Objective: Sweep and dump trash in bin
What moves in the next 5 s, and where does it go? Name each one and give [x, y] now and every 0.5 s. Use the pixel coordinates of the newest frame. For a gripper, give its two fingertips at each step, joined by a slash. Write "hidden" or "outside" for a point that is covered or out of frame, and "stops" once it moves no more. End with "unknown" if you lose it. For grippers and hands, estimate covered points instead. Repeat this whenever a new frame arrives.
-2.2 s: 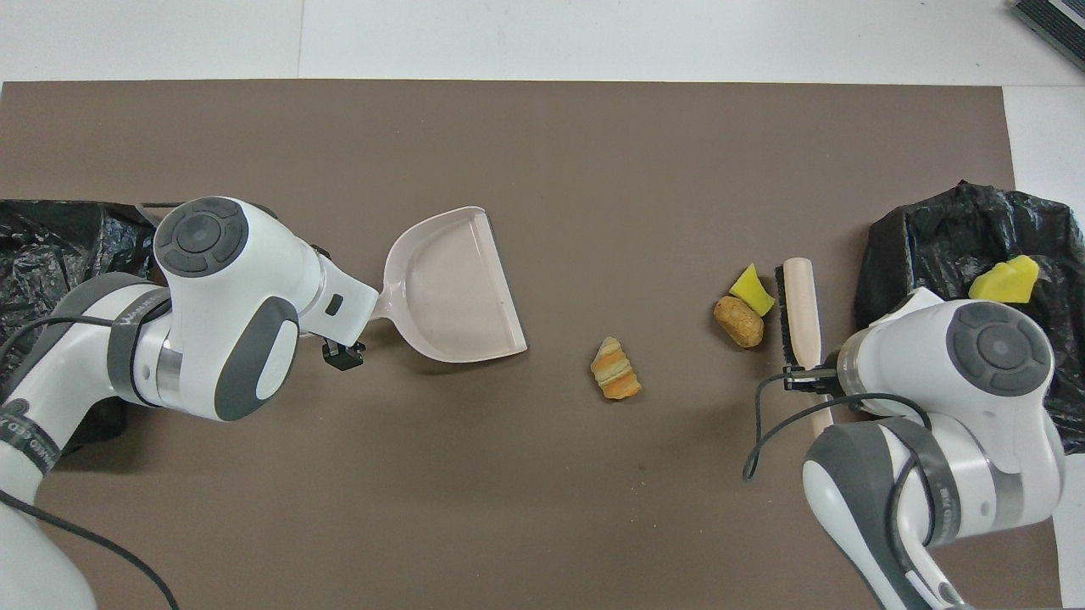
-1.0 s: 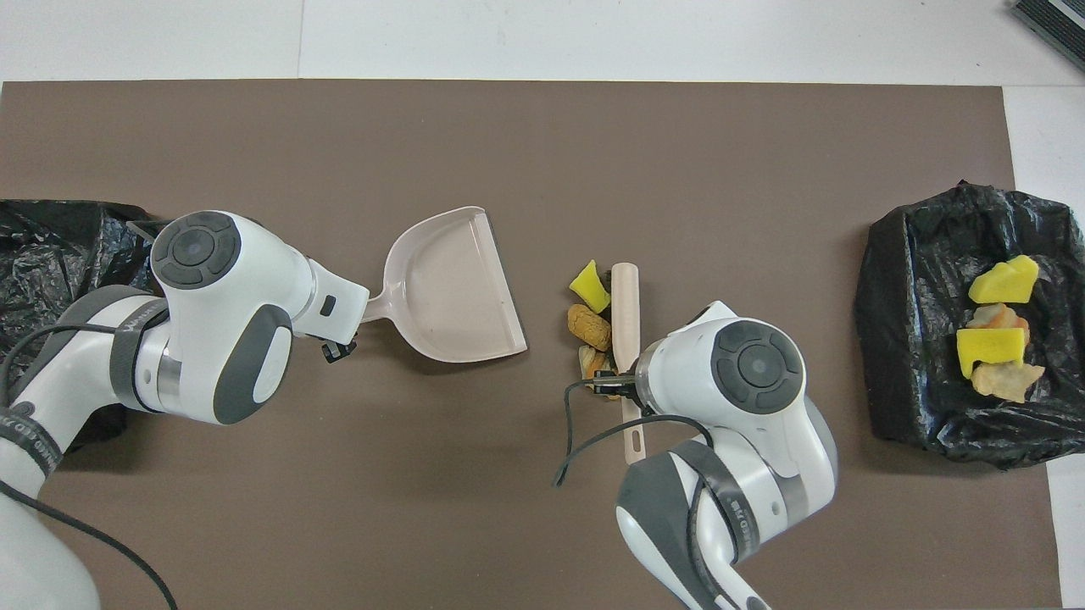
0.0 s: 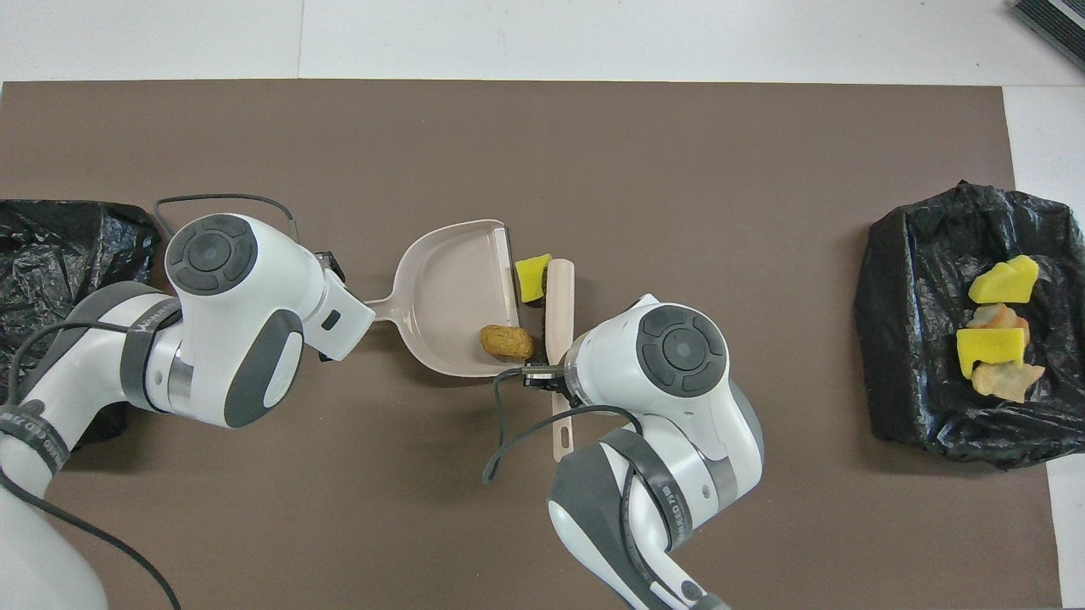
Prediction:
beige dustpan: [441, 300] [448, 305] [448, 305] [471, 325] [471, 328] [469, 327] [465, 324] [455, 310] [437, 287] [394, 254] [291, 212]
beige hand brush: [561, 354] [499, 361] [572, 369] [652, 423] [637, 444] [587, 442] [509, 412] [489, 384] [541, 406] [549, 462] [525, 503]
yellow sponge scrap: [532, 276] [462, 290] [456, 296] [479, 317] [480, 320] [477, 319] [471, 317] [457, 304] [442, 279] [391, 249] [288, 204]
brown nugget: [505, 342] hidden [495, 351] [513, 374] [514, 377] [511, 376] [482, 364] [469, 350] [464, 326] [422, 288] [330, 241]
striped bread piece: hidden hidden hidden [595, 373] [595, 373] [563, 369] [525, 358] [509, 325] [493, 291] [443, 246] [347, 191]
robot's left gripper: [350, 325]/[347, 303] [355, 327]/[352, 305] [355, 327]/[352, 305] [376, 341]/[375, 319] [375, 345]/[374, 323] [372, 344]/[372, 323] [370, 346]/[368, 324] [365, 347]/[360, 327] [362, 349]/[351, 331] [322, 326]/[307, 311] [217, 299]/[198, 285]
robot's right gripper: [574, 382]/[557, 381] [518, 393]/[500, 394] [588, 400]/[570, 400] [663, 450]/[645, 446] [648, 475]/[631, 470] [606, 467]/[588, 467] [524, 442]/[505, 442] [501, 410]/[482, 410] [563, 432]/[543, 433] [569, 498]/[550, 499] [541, 544]/[522, 545]

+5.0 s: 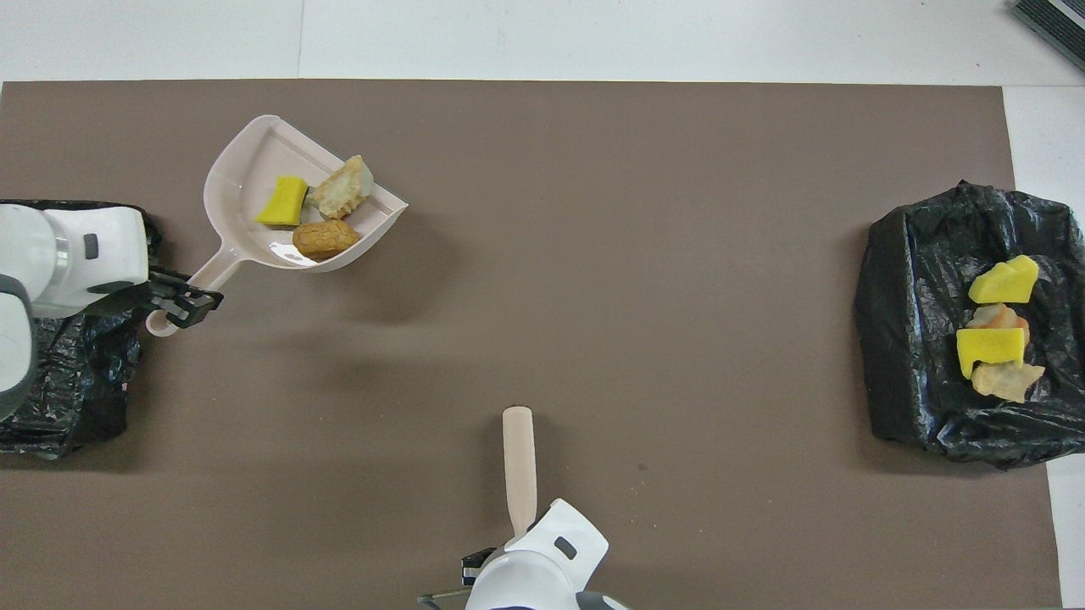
beige dustpan: [287, 210] [121, 205] [41, 227] hidden hidden hidden hidden hidden [48, 164] [225, 167] [405, 187]
yellow sponge scrap: [283, 202] [124, 200] [19, 227] hidden hidden hidden [0, 287] [2, 290] [2, 290] hidden hidden
brown nugget: [325, 239] [162, 239] [54, 271] hidden [0, 356] [3, 350] [5, 344] [5, 344] [5, 344] hidden hidden
striped bread piece: [342, 188] [185, 183] [80, 210] hidden [30, 358] [29, 362] stops
robot's left gripper: [212, 298]/[193, 284] [29, 310]/[10, 295] outside outside outside outside outside outside outside [180, 258]/[152, 248] [404, 279]/[378, 275]
robot's right gripper: [541, 545]/[522, 546] [528, 544]/[511, 545] [543, 544]/[501, 546] [576, 509]/[503, 513] [666, 436]/[583, 457] [805, 351]/[719, 383] [945, 312]/[852, 329] [1026, 302]/[927, 307] [1058, 301]/[955, 303] [1074, 307]/[971, 306] [1077, 308]/[975, 306]

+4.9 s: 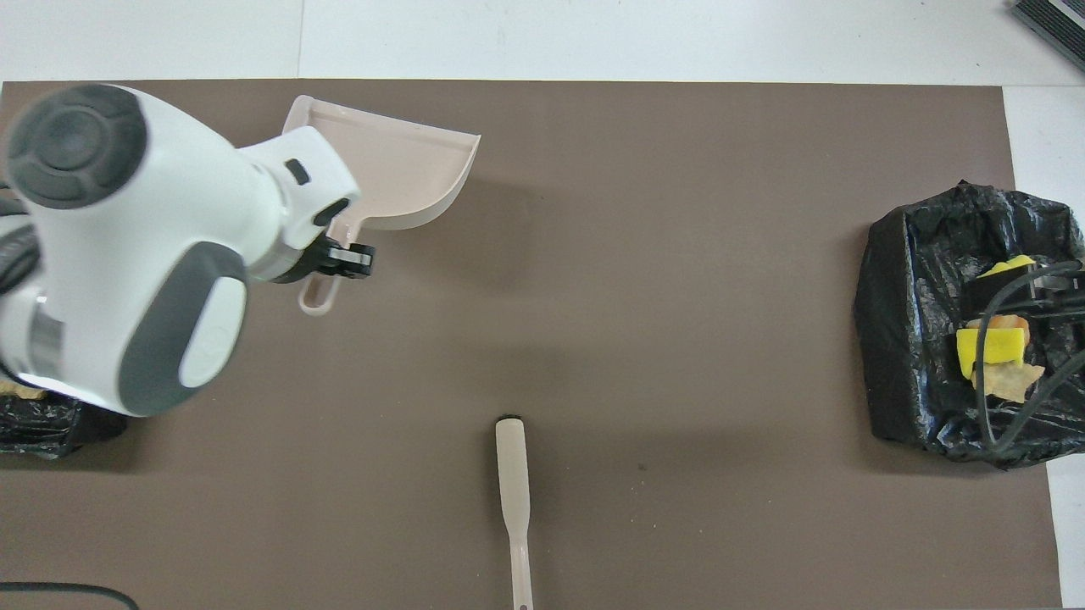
beige dustpan: [373, 178] [506, 215] [507, 234] [504, 242] stops
robot's left gripper: [350, 267]/[323, 262] [505, 292]/[482, 290] [519, 304]/[497, 306] [520, 311]/[487, 314] [512, 284]/[447, 294] [374, 257]/[300, 259] [243, 277]/[163, 267] [146, 304]/[50, 293] [128, 276]/[27, 265] [124, 267]/[24, 262] [114, 278]/[11, 273]

